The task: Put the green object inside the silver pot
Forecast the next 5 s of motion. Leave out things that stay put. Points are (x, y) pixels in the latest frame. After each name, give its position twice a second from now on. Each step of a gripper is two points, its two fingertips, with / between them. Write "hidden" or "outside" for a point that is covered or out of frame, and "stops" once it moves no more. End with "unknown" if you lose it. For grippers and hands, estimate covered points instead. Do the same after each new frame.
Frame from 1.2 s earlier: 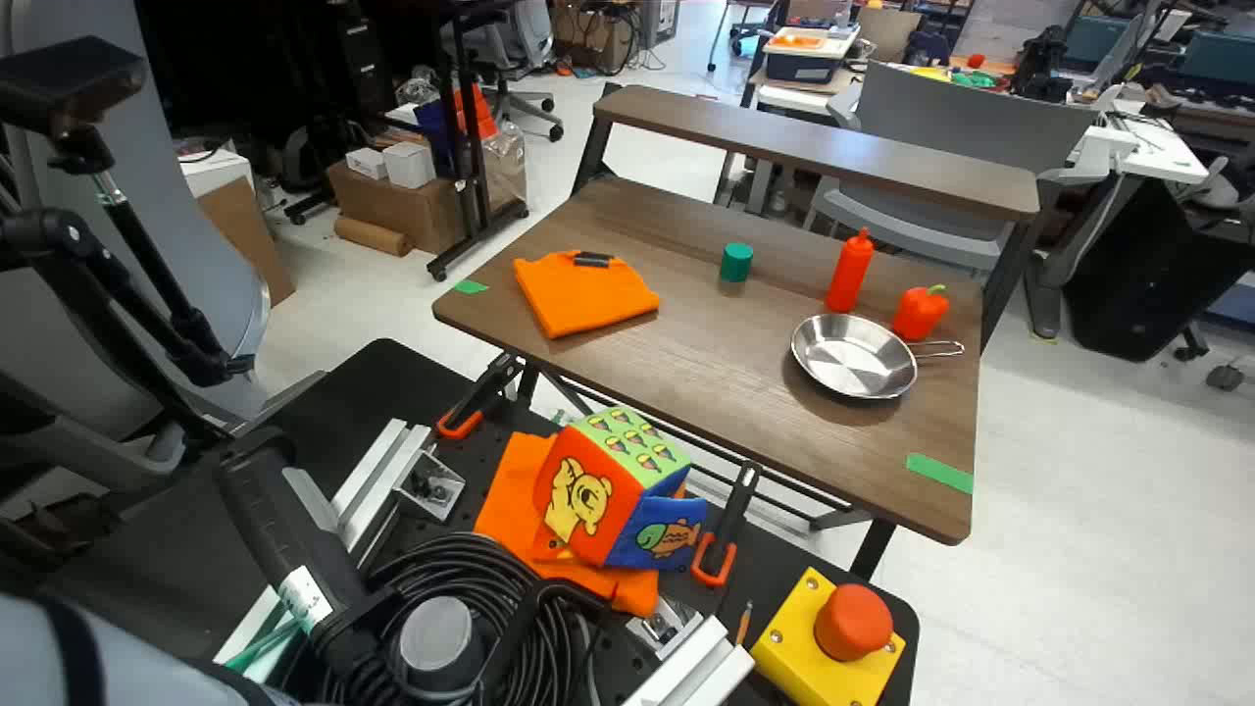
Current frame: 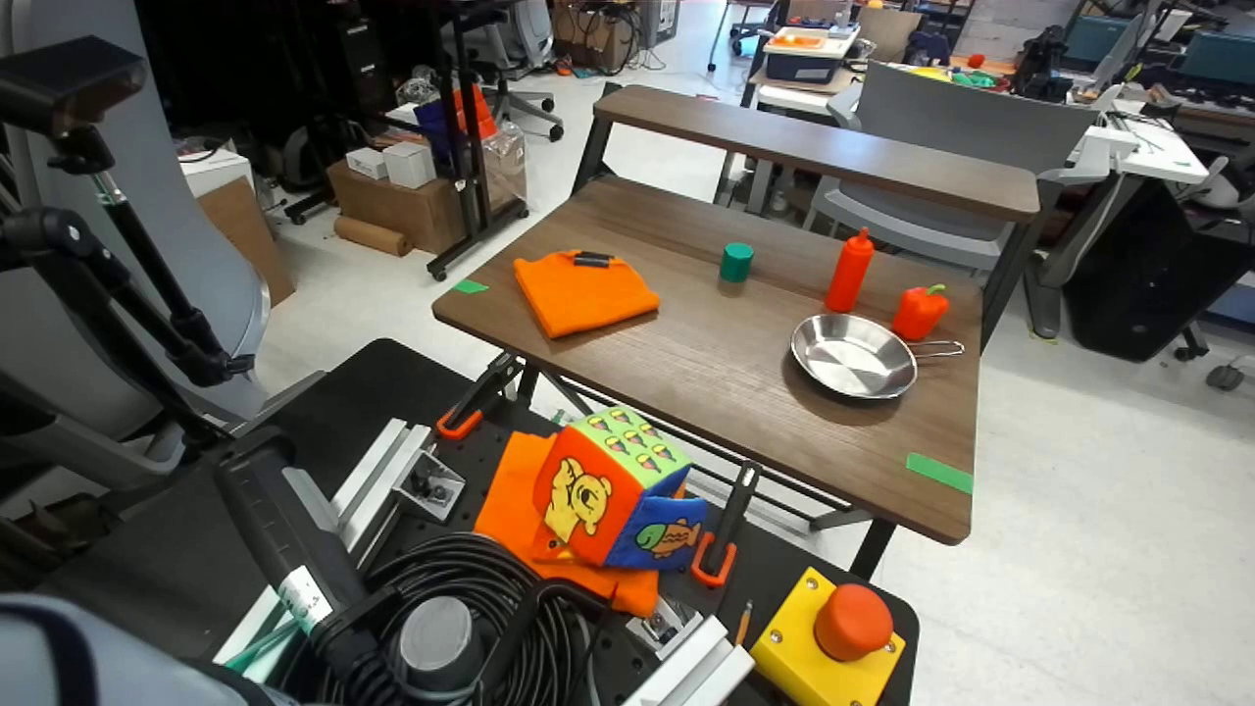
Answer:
small green cylinder: (735, 263) (735, 263) (735, 263) (735, 263) (735, 263) (735, 263) (735, 258) (735, 248) (787, 275) (843, 304) (898, 333)
gripper: outside (779, 106)/(677, 81) (799, 179)/(726, 150) (797, 215)/(742, 185) (767, 249)/(723, 221) (753, 260)/(714, 235) (746, 274)/(717, 256) (742, 263)/(727, 252) (745, 237)/(730, 224) (794, 295)/(782, 275) (900, 356)/(887, 331)

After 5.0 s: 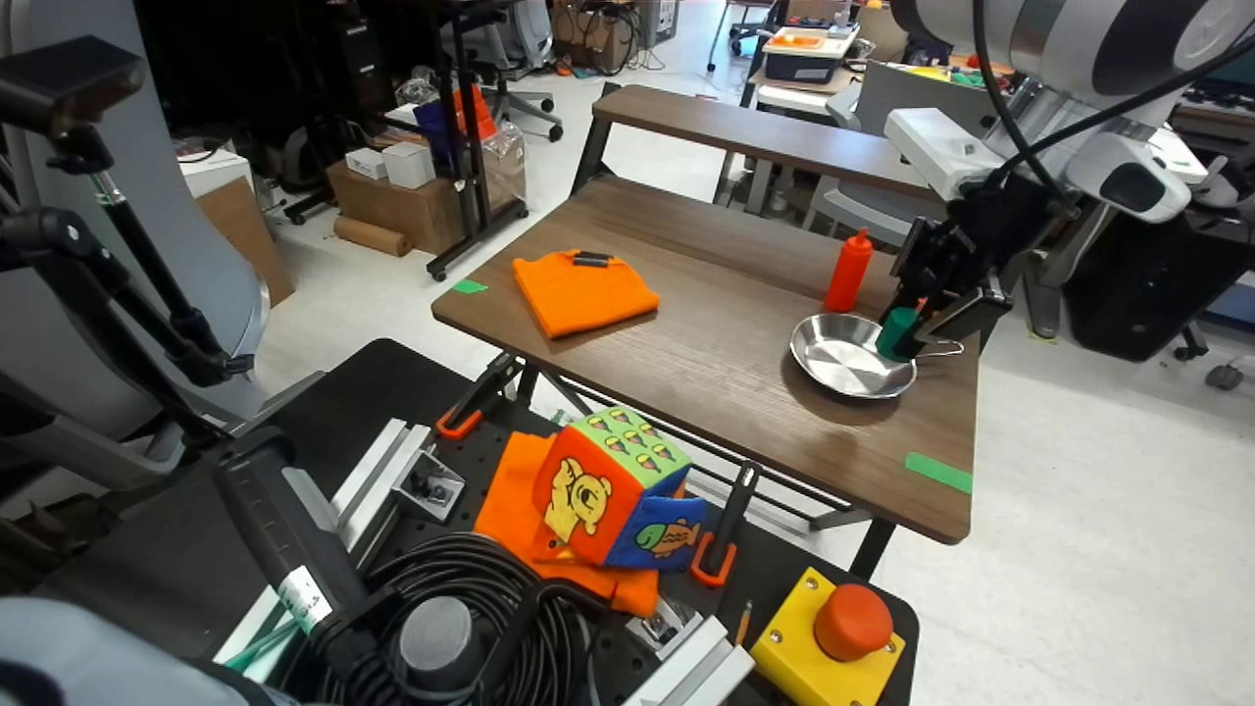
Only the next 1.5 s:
small green cylinder: (898, 333) (868, 343) (857, 358) (857, 357)
gripper: (900, 356)/(887, 331) (867, 358)/(855, 337) (860, 376)/(845, 355) (883, 327)/(846, 281)

